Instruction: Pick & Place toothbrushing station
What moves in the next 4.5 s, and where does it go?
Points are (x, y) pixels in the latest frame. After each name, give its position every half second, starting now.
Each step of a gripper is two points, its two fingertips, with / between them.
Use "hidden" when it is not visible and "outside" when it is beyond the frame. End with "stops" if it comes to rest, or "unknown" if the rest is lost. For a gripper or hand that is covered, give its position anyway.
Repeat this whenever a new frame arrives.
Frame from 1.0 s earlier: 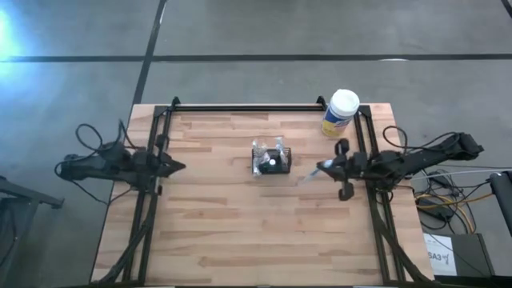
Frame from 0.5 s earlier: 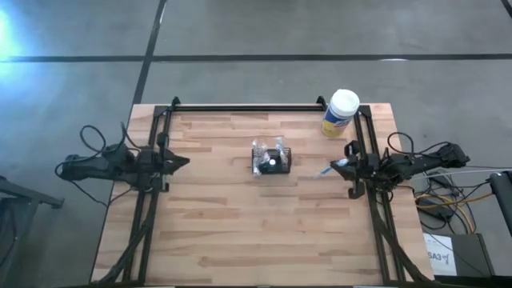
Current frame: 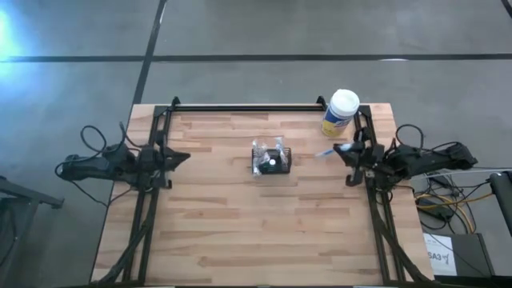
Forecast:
wrapped blue toothbrush: (333, 150) (312, 150) (294, 152) (285, 155) stops
robot's left gripper: (193, 158)/(194, 159) (194, 155)/(194, 156) (194, 156)/(194, 156) (194, 156)/(194, 157) (194, 156)/(194, 156) (195, 158)/(195, 158) (195, 157)/(195, 157) (195, 157)/(195, 157) (200, 162)/(200, 162) (201, 172)/(201, 173)
robot's right gripper: (334, 147)/(334, 147) (307, 145)/(307, 144) (292, 148)/(292, 148) (283, 152)/(283, 152) (278, 156)/(279, 156) (281, 155)/(283, 147) (305, 152)/(305, 149) (320, 157)/(320, 157) stops

